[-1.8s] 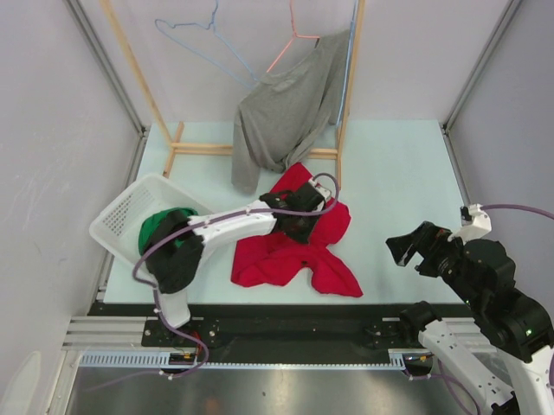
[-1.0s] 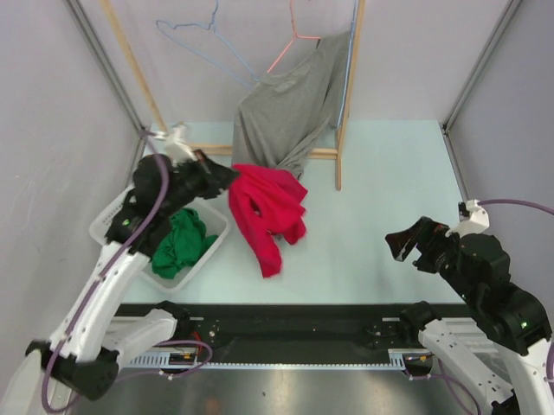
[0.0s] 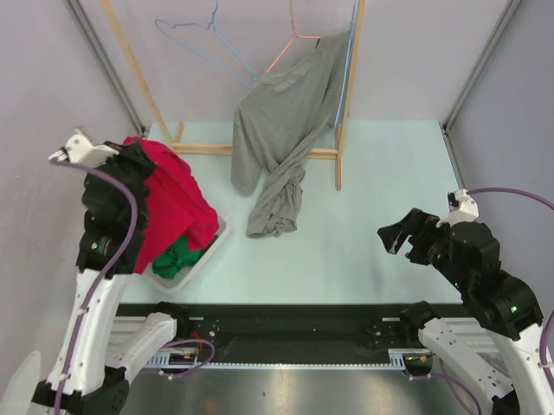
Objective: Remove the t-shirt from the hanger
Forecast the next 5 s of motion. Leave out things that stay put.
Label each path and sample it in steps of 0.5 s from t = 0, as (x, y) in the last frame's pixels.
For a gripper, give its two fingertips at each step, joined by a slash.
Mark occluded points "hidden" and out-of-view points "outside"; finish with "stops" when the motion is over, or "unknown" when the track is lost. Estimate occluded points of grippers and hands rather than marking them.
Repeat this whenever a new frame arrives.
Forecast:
red t-shirt: (168, 207) (167, 217) (167, 221) stops
gray t-shirt: (286, 130) (286, 130) (286, 130) (286, 130) (286, 130) (286, 130) (286, 130) (289, 134) (300, 137) (296, 138) (303, 134)
pink wire hanger: (296, 56) (296, 56) (296, 56) (296, 56) (296, 56) (296, 56) (297, 56) (304, 57) (324, 60) (317, 59) (318, 59)
robot's left gripper: (135, 142)/(135, 142) (119, 182)/(119, 181) (136, 218)/(137, 214) (122, 220)/(130, 189) (190, 161)/(213, 156) (214, 118)/(239, 133) (233, 96)/(253, 108) (270, 107)/(275, 111) (293, 104)/(293, 104) (283, 109)/(283, 109) (290, 92)/(290, 92)

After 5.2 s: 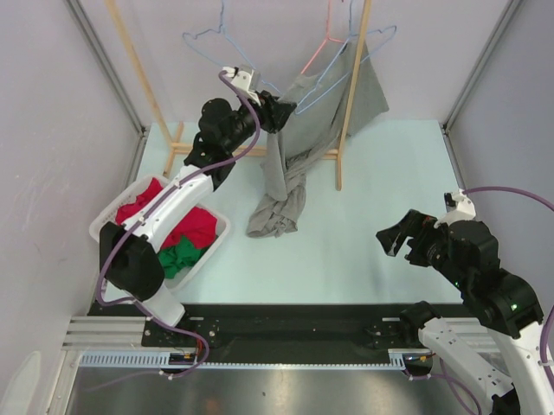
gray t-shirt: (312, 129) (300, 135) (304, 129) (306, 127) (298, 127) (297, 122) (281, 133) (248, 187) (255, 223) (260, 234) (272, 235)
pink wire hanger: (323, 59) (318, 57) (318, 55) (316, 52) (309, 41) (295, 44) (266, 54) (230, 117) (274, 197) (297, 221) (318, 223)
robot's left gripper: (286, 99)/(296, 103) (291, 76)/(305, 82) (300, 75)/(310, 78) (304, 75)/(304, 75) (298, 67)/(298, 67) (292, 66)/(292, 66) (262, 95)/(262, 95) (212, 158)/(212, 158) (252, 225)/(252, 225) (269, 244)/(269, 244) (263, 234)/(269, 245)
robot's right gripper: (379, 233)/(408, 240) (378, 234)/(407, 241) (378, 234)/(407, 241) (379, 234)/(408, 241) (375, 234)/(406, 240) (372, 231)/(402, 237) (369, 229)/(399, 235) (362, 231)/(391, 234) (328, 225)/(355, 221) (282, 210)/(310, 203) (302, 206)/(303, 206)

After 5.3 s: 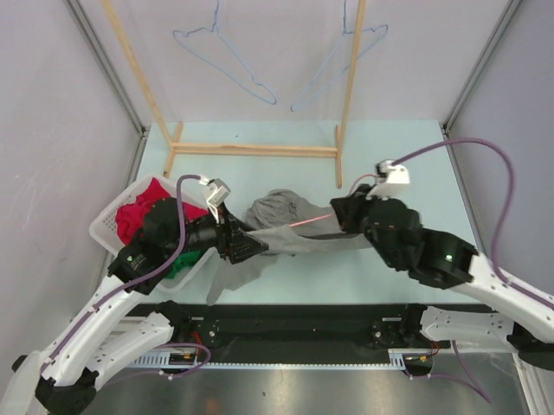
gray t-shirt: (284, 234) (308, 240) (319, 248) (320, 255) stops
pink wire hanger: (338, 225) (384, 234) (403, 234) (359, 224) (348, 224) (349, 233) (346, 260) (341, 266) (340, 262) (337, 259) (313, 241)
robot's left gripper: (258, 233)/(268, 245) (259, 236)/(259, 236) (221, 216)/(221, 216) (255, 209)/(255, 209) (267, 210)/(270, 211) (248, 189)/(268, 199) (289, 227)/(297, 246) (304, 270)/(314, 298) (317, 286)/(317, 286) (314, 279)/(314, 279) (291, 266)/(291, 266)
robot's right gripper: (336, 200)/(337, 200) (401, 207)/(402, 208) (432, 225)/(433, 225) (386, 204)/(387, 205) (341, 173)/(342, 173) (368, 200)/(369, 199) (355, 222)/(356, 222) (349, 227)/(350, 226) (348, 229)/(349, 229) (350, 228)/(350, 227) (335, 226)/(366, 212)

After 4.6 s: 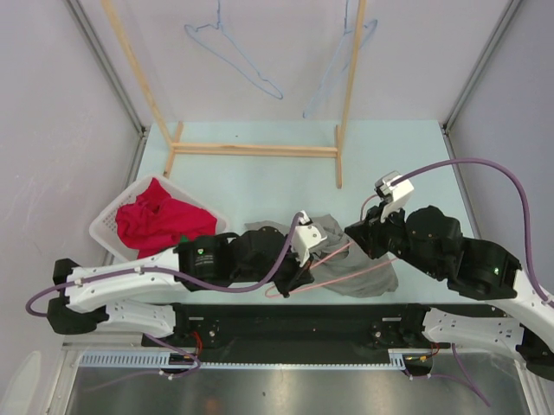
pink wire hanger: (336, 259) (305, 235) (242, 185) (257, 139) (268, 98) (280, 59) (289, 50) (288, 49) (288, 64) (293, 43) (305, 43)
robot's left gripper: (312, 278)/(312, 278) (281, 262)/(281, 262) (228, 228)/(228, 228) (248, 174)/(248, 174) (260, 137)/(260, 137) (270, 95)/(270, 95) (283, 90)/(283, 90) (287, 89)/(287, 89) (288, 100)/(288, 100) (288, 90)/(288, 90) (301, 82)/(301, 82)
robot's right gripper: (348, 227)/(349, 227) (345, 221)/(378, 211) (417, 215)/(443, 220) (406, 220)/(432, 225) (398, 220)/(426, 224) (398, 219)/(426, 223) (397, 218)/(426, 222) (396, 219)/(425, 222) (393, 218)/(423, 222) stops

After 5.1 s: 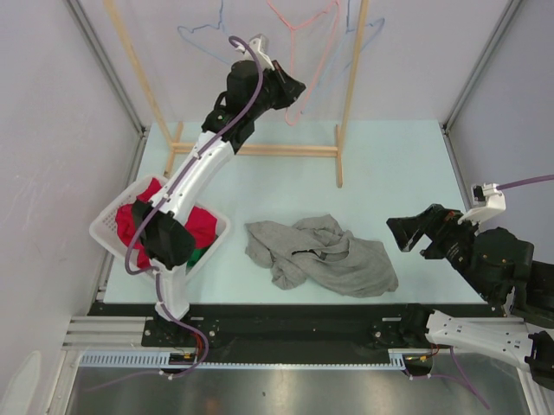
gray t-shirt: (322, 258) (322, 258) (322, 258) (322, 258) (326, 259) (308, 238) (228, 208) (160, 203) (158, 217) (176, 229) (176, 234)
pink wire hanger: (306, 44) (306, 52) (285, 59) (279, 63) stops
robot's left gripper: (302, 85)/(302, 85) (298, 93)/(307, 91) (246, 103)/(275, 101) (265, 231)/(291, 245) (298, 254)/(320, 270) (308, 246)/(308, 246) (200, 174)/(200, 174) (108, 169)/(108, 169) (143, 180)/(143, 180) (155, 223)/(155, 223) (154, 237)/(171, 218)
robot's right gripper: (389, 219)/(419, 221) (389, 217)/(418, 220) (374, 223)/(404, 225) (344, 242)/(377, 244) (365, 243)/(394, 248) (368, 245)/(398, 250) (367, 244)/(397, 248) (356, 241)/(387, 243) (356, 240)/(386, 243) (354, 241)/(384, 244) (345, 247)/(374, 249)

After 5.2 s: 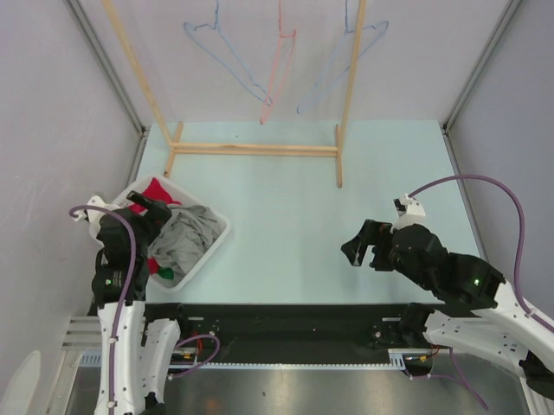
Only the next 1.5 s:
robot's left gripper: (142, 228)/(161, 203) (210, 198)/(233, 190) (267, 265)/(287, 279) unknown
robot's right gripper: (343, 246)/(372, 248) (338, 246)/(367, 249) (347, 258)/(369, 270) unknown

